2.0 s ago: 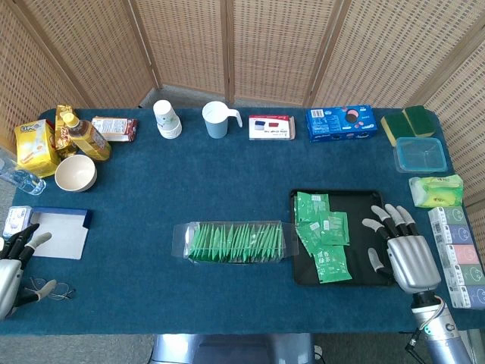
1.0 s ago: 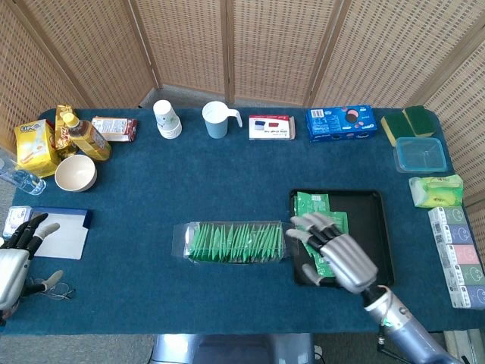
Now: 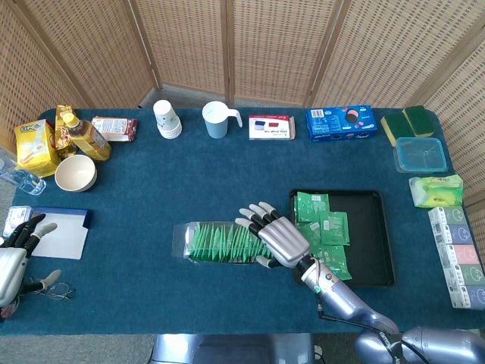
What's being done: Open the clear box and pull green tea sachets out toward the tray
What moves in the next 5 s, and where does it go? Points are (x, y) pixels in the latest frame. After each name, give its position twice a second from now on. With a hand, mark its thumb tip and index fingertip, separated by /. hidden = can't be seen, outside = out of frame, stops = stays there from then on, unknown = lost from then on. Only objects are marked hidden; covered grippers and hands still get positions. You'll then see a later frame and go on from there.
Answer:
clear plastic box with hinged lid: (235, 242) (234, 242) (234, 242) (233, 239) (235, 234) (237, 229) (237, 224) stops
left robot hand: (59, 271)/(56, 225) (57, 272)/(53, 226) (55, 272)/(51, 226) (53, 271)/(47, 226) (52, 271)/(45, 226) (52, 272)/(45, 226) (50, 274)/(43, 228) (50, 275)/(44, 228) stops
right robot hand: (258, 258)/(236, 221) (251, 243)/(235, 221) (249, 229)/(240, 220) (248, 218)/(243, 214) (249, 209)/(244, 207) (253, 203)/(245, 191) (254, 202)/(239, 166) (248, 220)/(228, 185) (251, 246)/(226, 227) (249, 245)/(228, 230) (244, 243)/(222, 232)

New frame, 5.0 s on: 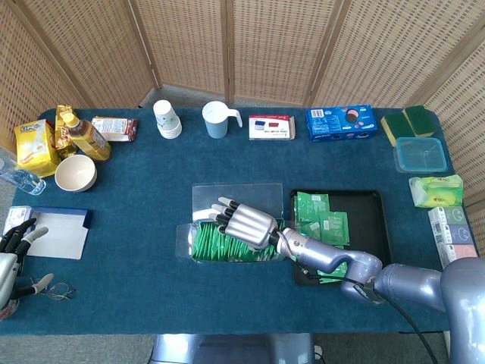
green tea sachet: (239, 242) (239, 242) (239, 242) (238, 242) (237, 244) (237, 245) (235, 245) (232, 242) (237, 234) (271, 241) (278, 244)
green tea sachet: (242, 242) (242, 242) (242, 242) (242, 242) (240, 244) (239, 245) (237, 245) (233, 242) (239, 231) (277, 211) (320, 205)
green tea sachet: (235, 242) (235, 242) (235, 242) (235, 242) (234, 244) (234, 244) (232, 244) (230, 240) (236, 228) (274, 204) (315, 199)
right robot hand: (244, 243)/(222, 232) (239, 243)/(218, 237) (234, 241)/(213, 237) (234, 241)/(215, 238) (235, 242)/(219, 240) (233, 241)/(221, 240) (233, 239)/(222, 238) (235, 236)/(225, 234) (245, 224)/(235, 221) (286, 205)/(277, 195) (331, 201)/(324, 189)

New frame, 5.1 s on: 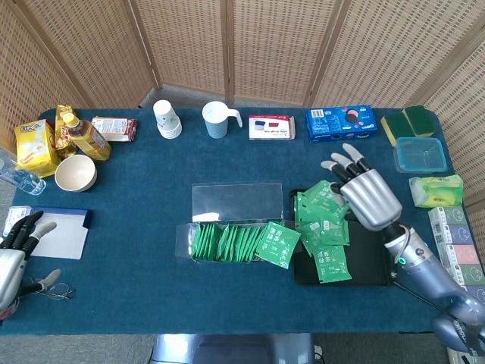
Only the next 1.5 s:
green tea sachet: (328, 205) (341, 215) (353, 243) (361, 244)
green tea sachet: (324, 199) (338, 215) (332, 229) (334, 227)
left robot hand: (59, 271)/(55, 224) (61, 272)/(58, 225) (53, 277)/(48, 230) (40, 286)/(32, 239)
right robot hand: (340, 200)/(333, 188) (353, 219)/(349, 206) (356, 217)/(345, 179) (369, 229)/(367, 187)

